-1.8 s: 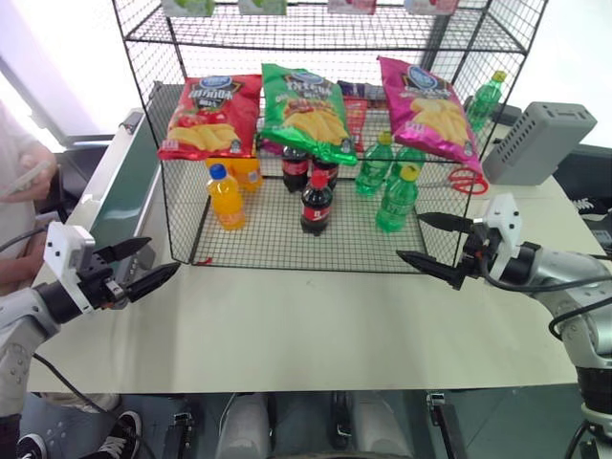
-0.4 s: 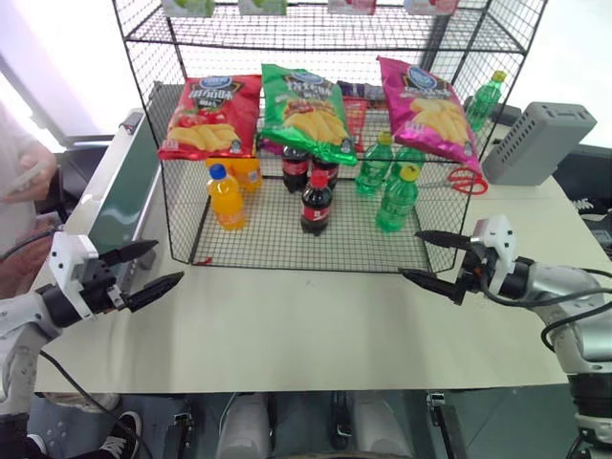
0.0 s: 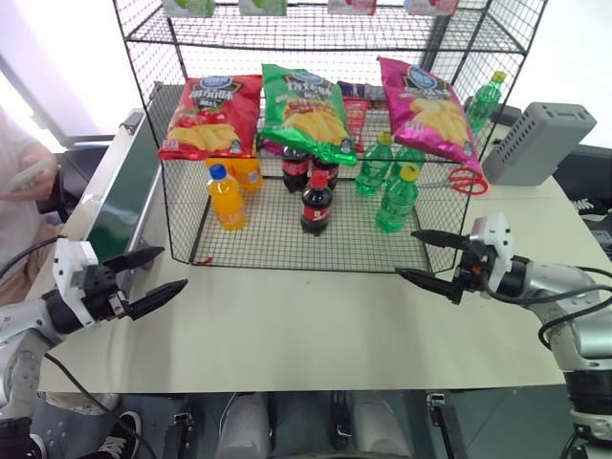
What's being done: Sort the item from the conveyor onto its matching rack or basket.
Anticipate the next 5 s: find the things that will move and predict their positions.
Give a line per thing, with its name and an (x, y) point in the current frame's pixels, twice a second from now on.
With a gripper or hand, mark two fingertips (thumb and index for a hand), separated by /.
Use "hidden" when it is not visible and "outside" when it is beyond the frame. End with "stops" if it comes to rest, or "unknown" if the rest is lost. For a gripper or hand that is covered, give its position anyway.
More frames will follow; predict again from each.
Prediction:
pink chip bag: (430, 117) (430, 117) (413, 132) (188, 107) (89, 47) (146, 70) (156, 113) (139, 137) (122, 168) (105, 203) (84, 248)
left gripper: (165, 249)/(188, 280) (165, 242)/(188, 273) (165, 245)/(187, 276) (165, 241)/(188, 271) (165, 238)/(190, 267) (164, 246)/(190, 274) (153, 257)/(180, 285) (105, 268)/(137, 307) (53, 274)/(88, 316) (21, 269)/(55, 309) (29, 268)/(36, 300)
right gripper: (410, 233)/(394, 270) (403, 229)/(386, 265) (401, 229)/(386, 267) (401, 224)/(385, 261) (398, 215)/(382, 254) (390, 213)/(375, 253) (378, 214)/(365, 253) (336, 229)/(327, 271) (300, 241)/(295, 287) (293, 247)/(291, 294) (291, 251)/(290, 298)
hand on the right: outside (368, 86)/(384, 74) (373, 98)/(386, 98) outside (99, 21)/(108, 11) (138, 66)/(152, 55) (143, 87)/(153, 73) (76, 166)/(88, 164) (40, 222)/(57, 229) (37, 224)/(54, 232) (33, 227)/(51, 235)
hand on the left: (24, 161)/(52, 165) outside outside outside (40, 155)/(67, 159) outside (46, 166)/(67, 176) (48, 164)/(67, 171) (51, 163)/(68, 169) (49, 164)/(66, 173) (49, 164)/(64, 177)

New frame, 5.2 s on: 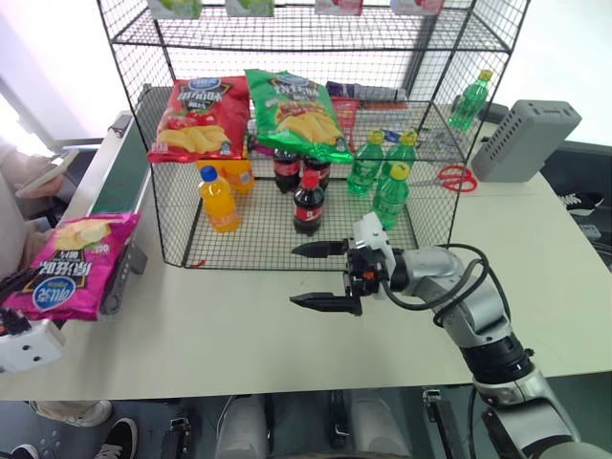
pink chip bag: (75, 268) (69, 267) (63, 232) (200, 259) (256, 261) (282, 266) (329, 242) (447, 131) (473, 95) (444, 98) (427, 100)
left gripper: (40, 269)/(31, 296) (63, 278)/(53, 287) (48, 251)/(46, 263) (188, 267)/(178, 262) (239, 261)/(228, 254) (256, 261)/(245, 254) (240, 258)/(238, 235) (252, 245)/(244, 216) (267, 235)/(255, 204) (280, 229)/(262, 196) (288, 228)/(267, 193)
right gripper: (291, 251)/(289, 298) (297, 244)/(293, 291) (309, 239)/(304, 285) (322, 249)/(330, 290) (321, 251)/(331, 286) (317, 269)/(319, 290) (351, 259)/(350, 270) (448, 163)/(445, 172) (473, 124)/(469, 134) (462, 111)/(458, 122) (455, 105)/(449, 119)
hand on the right: (32, 228)/(50, 235) (32, 228)/(48, 236) outside (34, 228)/(48, 235) (34, 228)/(52, 235) (34, 226)/(52, 234) (37, 223)/(54, 232) (41, 220)/(58, 228) stops
hand on the left: (50, 164)/(64, 177) (54, 164)/(64, 177) (48, 164)/(61, 176) (53, 160)/(68, 176) (52, 162)/(65, 177) (55, 164)/(66, 178) (52, 158)/(67, 176) (56, 157)/(72, 174) (61, 157)/(73, 173) stops

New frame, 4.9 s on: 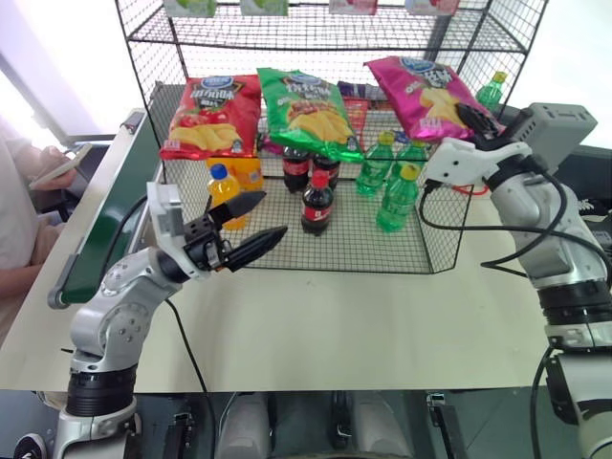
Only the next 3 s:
pink chip bag: (428, 99) (422, 105) (416, 112) (411, 115) stops
left gripper: (288, 227)/(267, 192) (290, 231)/(268, 197) (291, 236)/(270, 201) (292, 241)/(270, 205) (286, 249)/(266, 212) (271, 254)/(250, 218) (209, 259)/(183, 228)
right gripper: (456, 104)/(452, 116) (451, 106)/(435, 132) (446, 107)/(417, 149) (427, 122)/(400, 168) (417, 138)/(407, 161) (414, 158)/(409, 173) (410, 233)/(403, 258)
hand on the left: (66, 159)/(75, 171) (61, 158)/(72, 173) (56, 158)/(69, 175) stops

